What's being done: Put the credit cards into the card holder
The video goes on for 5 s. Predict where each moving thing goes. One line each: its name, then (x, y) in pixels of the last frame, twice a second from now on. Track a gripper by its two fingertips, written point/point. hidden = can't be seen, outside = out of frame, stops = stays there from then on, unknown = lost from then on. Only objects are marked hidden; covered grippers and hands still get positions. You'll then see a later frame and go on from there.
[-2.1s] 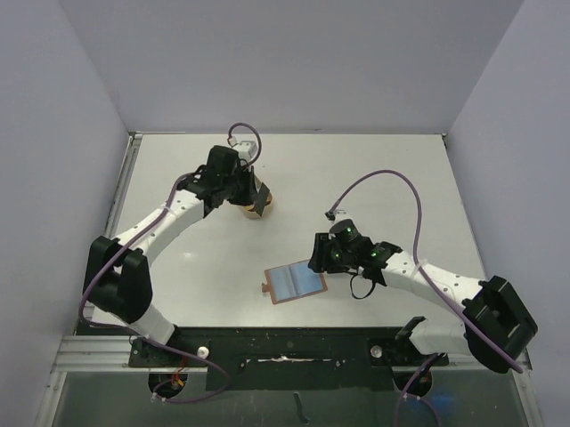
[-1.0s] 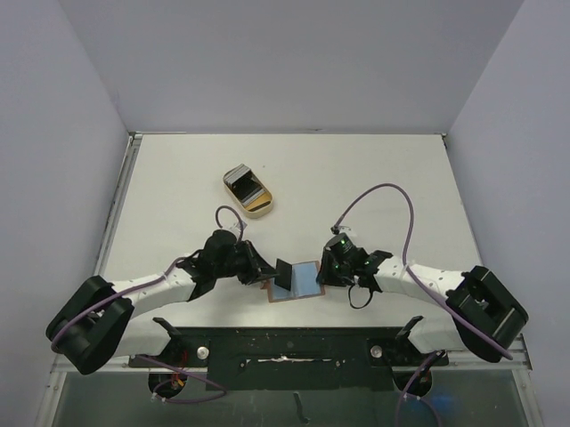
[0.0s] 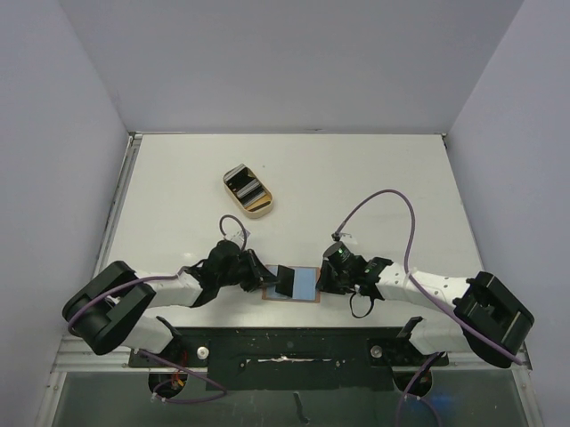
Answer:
dark credit card: (285, 281) (284, 282) (288, 282) (290, 282) (291, 282) (296, 283) (301, 283) stops
robot's left gripper: (279, 281)/(279, 281) (278, 283)/(278, 283) (282, 283)/(282, 283) (284, 283)/(285, 283) (281, 282)/(286, 281) (283, 282)/(288, 281) (291, 284)/(295, 283) (293, 284)/(298, 283) (283, 280)/(288, 279) (250, 222)/(258, 221) (237, 171)/(246, 175)
robot's right gripper: (317, 287)/(321, 287) (318, 287)/(320, 287) (317, 287)/(320, 287) (317, 287)/(320, 287) (318, 287)/(320, 287) (318, 287)/(320, 287) (316, 285)/(318, 285) (317, 284)/(319, 284) (313, 277)/(321, 277) (308, 268)/(320, 269) (305, 255)/(318, 255)

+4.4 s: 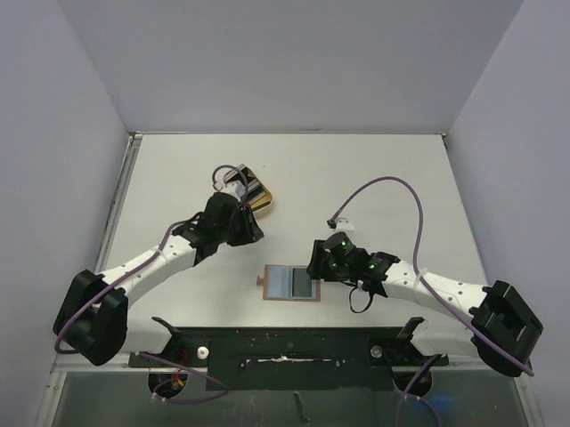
tan oval card tray: (248, 190) (248, 190) (248, 190) (248, 191) (249, 191) (249, 190) (245, 188) (242, 186) (239, 185) stops
robot's left gripper: (255, 236)/(262, 235) (237, 168)/(247, 171) (237, 183)/(246, 188) (243, 180)/(254, 188) (242, 182)/(253, 191) (237, 180)/(248, 189) (226, 176)/(237, 183) (221, 169)/(232, 176) (211, 164)/(221, 170) (214, 166)/(223, 173) (216, 168)/(220, 171)
robot's right gripper: (308, 270)/(321, 271) (305, 256)/(318, 256) (307, 254)/(319, 254) stops

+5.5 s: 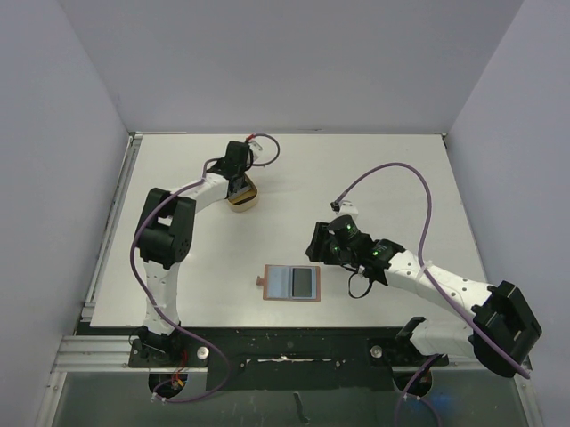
robot's left gripper: (218, 171)/(218, 171) (221, 176)/(221, 176) (220, 172)/(220, 172) (218, 178)/(224, 179) (221, 165)/(231, 168) (222, 178)/(231, 180) (225, 180)/(235, 183) (227, 183)/(237, 186) (229, 185)/(239, 188) (233, 189)/(238, 190) (237, 189)/(237, 189)

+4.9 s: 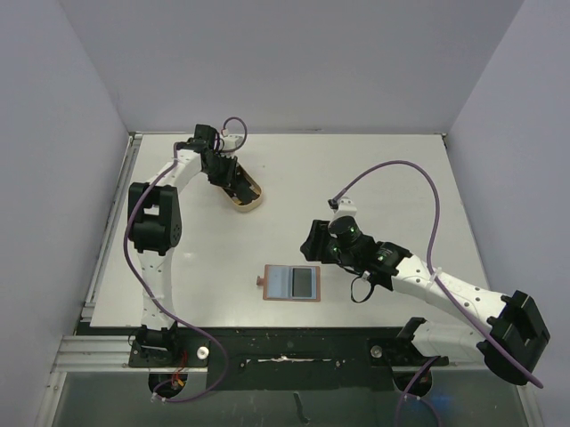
dark credit card with chip: (240, 188) (239, 184) (242, 197) (263, 223) (283, 249) (286, 258) (289, 264) (293, 270) (297, 275) stops
robot's left gripper: (237, 189)/(237, 189) (236, 178)/(236, 178) (231, 178)/(231, 178) (258, 216)/(258, 216) (274, 244)/(274, 244) (278, 249)/(278, 249) (273, 239)/(277, 243) (261, 254)/(269, 256) (260, 269)/(268, 270) (263, 276)/(265, 277) (265, 277)/(265, 277)
robot's right gripper: (303, 248)/(316, 248) (306, 246)/(320, 246) (308, 243)/(322, 242) (297, 238)/(307, 235) (289, 237)/(300, 232) (289, 248)/(291, 246) (294, 254)/(294, 254) (296, 260)/(296, 260) (299, 262)/(299, 262) (300, 267)/(300, 267) (299, 268)/(299, 268)

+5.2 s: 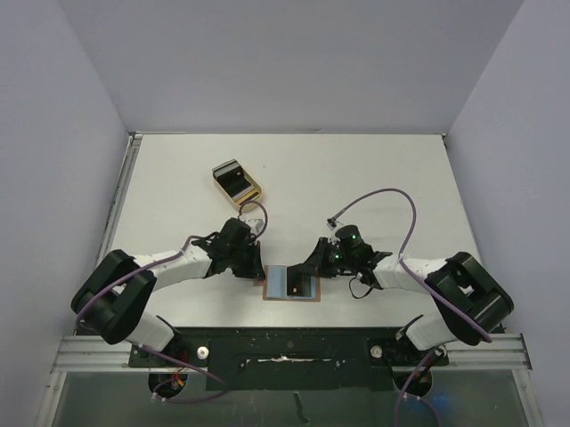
dark credit card with chip: (297, 280) (296, 281) (296, 282) (295, 283) (294, 284) (294, 285) (293, 285) (292, 286) (287, 287) stops
robot's right gripper: (299, 270)/(299, 270) (298, 270)/(298, 270) (298, 272)/(298, 272) (297, 274)/(297, 274) (295, 274)/(295, 274) (293, 274)/(296, 275) (289, 275)/(300, 277) (286, 277)/(297, 279) (277, 279)/(287, 280) (285, 276)/(298, 277) (297, 276)/(313, 277)

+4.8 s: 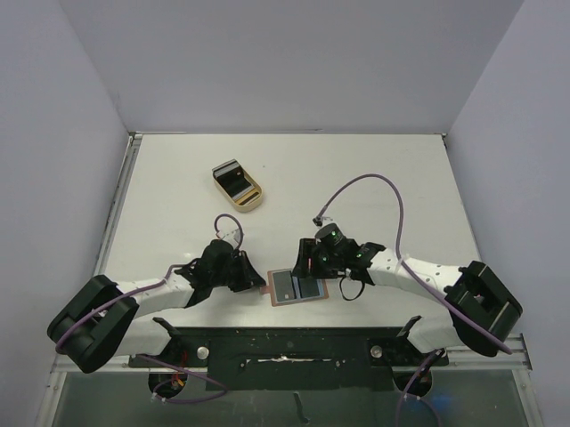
dark credit card: (308, 285) (308, 285) (306, 286) (301, 286) (299, 286) (292, 288) (287, 290) (279, 291) stops
robot's left gripper: (265, 283)/(265, 283) (265, 283)/(265, 283) (265, 283)/(265, 283) (265, 284)/(265, 284) (267, 283)/(267, 283) (267, 283)/(267, 283) (267, 283)/(267, 283) (266, 281)/(266, 281) (250, 248)/(268, 246) (225, 191)/(246, 195) (221, 173)/(237, 181)
robot's right gripper: (294, 273)/(309, 274) (300, 277)/(316, 277) (299, 277)/(316, 277) (294, 278)/(309, 278) (291, 279)/(306, 279) (286, 277)/(297, 279) (278, 277)/(288, 279) (272, 276)/(282, 278) (282, 272)/(292, 272) (295, 255)/(307, 253) (297, 256)/(309, 254)

